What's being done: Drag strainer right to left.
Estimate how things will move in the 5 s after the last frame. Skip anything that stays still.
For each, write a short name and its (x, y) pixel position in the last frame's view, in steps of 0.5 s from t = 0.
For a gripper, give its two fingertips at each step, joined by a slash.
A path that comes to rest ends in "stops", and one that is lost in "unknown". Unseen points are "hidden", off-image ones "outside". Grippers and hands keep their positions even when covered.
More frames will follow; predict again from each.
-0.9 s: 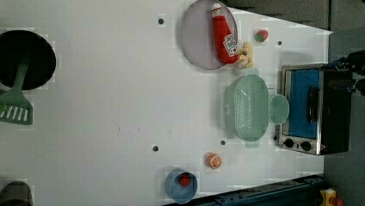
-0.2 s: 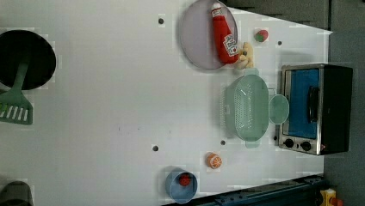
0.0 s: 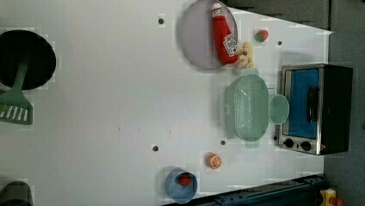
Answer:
green oval strainer: (246, 108) (246, 108) (246, 108) (246, 108) (243, 107) (230, 109) (212, 114) (197, 114) (182, 111) (169, 108) (157, 106)
black robot gripper: outside (264, 109)/(276, 132) (244, 98)/(251, 121) (236, 97)/(239, 118) (230, 96)/(232, 117) (214, 98)/(217, 119) (194, 102)/(197, 126) (177, 100)/(180, 125) (161, 94)/(163, 120) (146, 91)/(149, 119) (132, 90)/(135, 118)

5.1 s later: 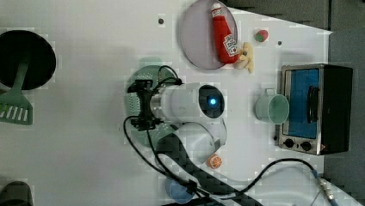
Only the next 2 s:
green oval strainer: (154, 106) (142, 113) (138, 115) stops
black robot gripper: (129, 90)/(132, 118) (116, 99)/(122, 128) (181, 87)/(187, 117) (277, 66)/(282, 97) (326, 55)/(331, 87)

